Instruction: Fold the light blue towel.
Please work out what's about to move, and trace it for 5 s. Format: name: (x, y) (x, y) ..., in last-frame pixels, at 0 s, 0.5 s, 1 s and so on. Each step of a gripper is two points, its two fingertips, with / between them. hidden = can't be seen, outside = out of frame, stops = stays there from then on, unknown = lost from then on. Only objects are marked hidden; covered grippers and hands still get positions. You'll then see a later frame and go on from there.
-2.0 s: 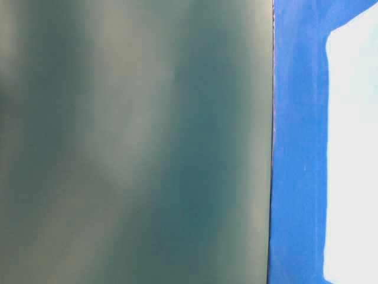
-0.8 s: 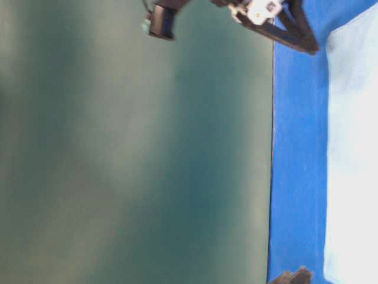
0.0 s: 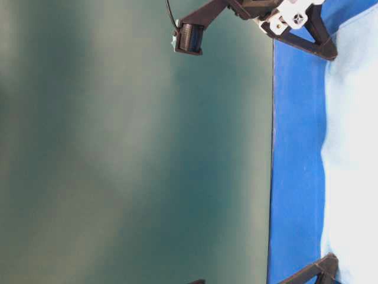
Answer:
light blue towel: (353, 150) (340, 149) hidden hidden hidden hidden hidden hidden hidden (349, 137) (331, 141)
right gripper: (334, 59)/(335, 56) (309, 58)/(311, 55) outside outside outside outside (354, 14)/(370, 7) outside outside (315, 3)/(318, 1) (290, 20)/(292, 18)
left gripper: (332, 255)/(336, 259) (309, 266)/(314, 269) outside outside outside outside outside outside outside outside outside

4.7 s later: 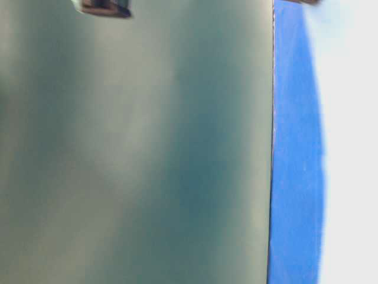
light blue towel: (349, 137) (323, 142) (297, 148) (272, 151) (285, 85) (298, 19) (321, 36) (337, 86) (340, 99) (343, 113) (344, 116)
right gripper: (315, 3)/(318, 1) (278, 28)/(280, 26) (240, 53)/(242, 51) (202, 78)/(205, 75) (197, 57)/(200, 55) (191, 37)/(194, 34) (233, 78)/(236, 75) (255, 122)/(257, 119) (263, 132)/(265, 127) (236, 124)/(238, 120) (200, 66)/(204, 62)
left gripper: outside outside outside (200, 211)/(206, 215) (202, 105)/(209, 107) (204, 0)/(213, 0) (304, 17)/(312, 21) (362, 110)/(369, 113) (365, 138)/(377, 157) (307, 183)/(338, 216) (215, 257)/(228, 266)

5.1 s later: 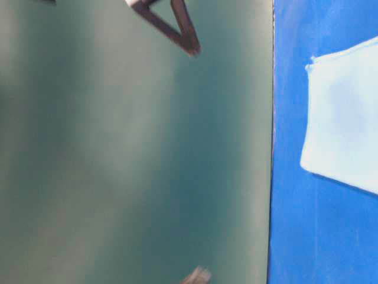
light blue towel: (344, 116) (344, 116) (344, 116) (344, 116) (343, 116) (336, 115) (330, 114) (324, 113) (335, 108) (355, 106) (364, 107)
right gripper: (194, 56)/(198, 51) (205, 39)/(211, 34) (224, 32)/(231, 27) (278, 61)/(281, 58) (320, 74)/(323, 69) (307, 73)/(309, 69) (294, 72)/(296, 69) (284, 66)/(286, 63) (306, 50)/(309, 46) (355, 31)/(356, 28) (377, 27)/(377, 20)
left gripper: (200, 269)/(209, 274) (194, 275)/(202, 279) (201, 264)/(208, 266) (261, 187)/(266, 190) (304, 159)/(310, 163) (290, 159)/(295, 163) (275, 160)/(280, 163) (271, 170)/(276, 173) (306, 185)/(312, 189) (358, 199)/(361, 203) (377, 199)/(377, 218)

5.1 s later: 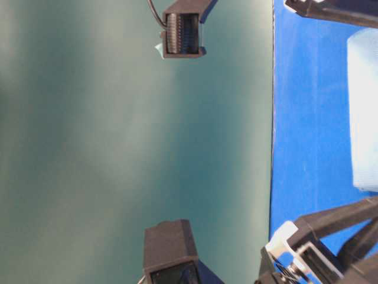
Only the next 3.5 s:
left gripper: (377, 197)/(377, 222) (262, 248)/(269, 261) outside outside outside outside outside outside

